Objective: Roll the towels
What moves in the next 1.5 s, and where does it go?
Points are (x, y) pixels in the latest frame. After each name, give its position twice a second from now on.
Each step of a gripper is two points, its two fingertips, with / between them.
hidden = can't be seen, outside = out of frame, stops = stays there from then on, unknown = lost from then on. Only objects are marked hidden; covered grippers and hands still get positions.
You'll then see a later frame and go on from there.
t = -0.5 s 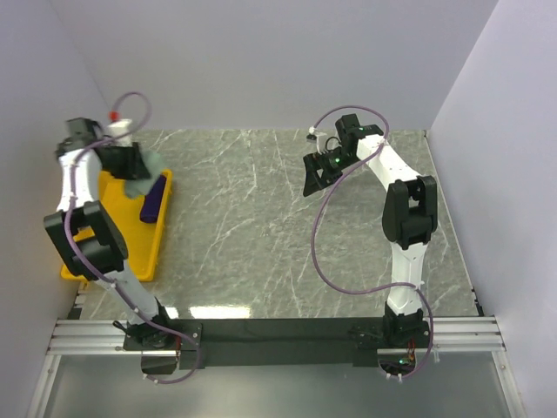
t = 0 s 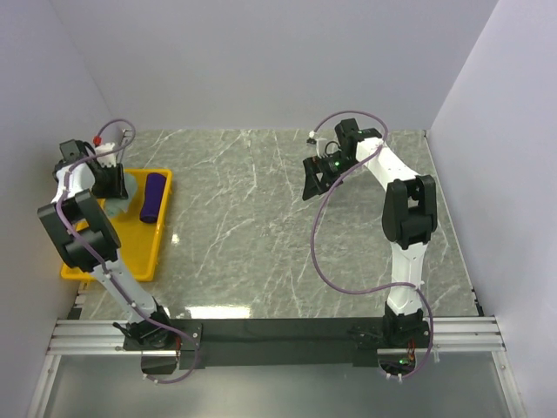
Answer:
pale green rolled towel: (120, 195) (132, 195) (136, 196) (137, 197)
robot's left gripper: (117, 197)/(127, 196) (128, 197)/(138, 196) (136, 197)/(145, 196) (132, 194)/(147, 191)

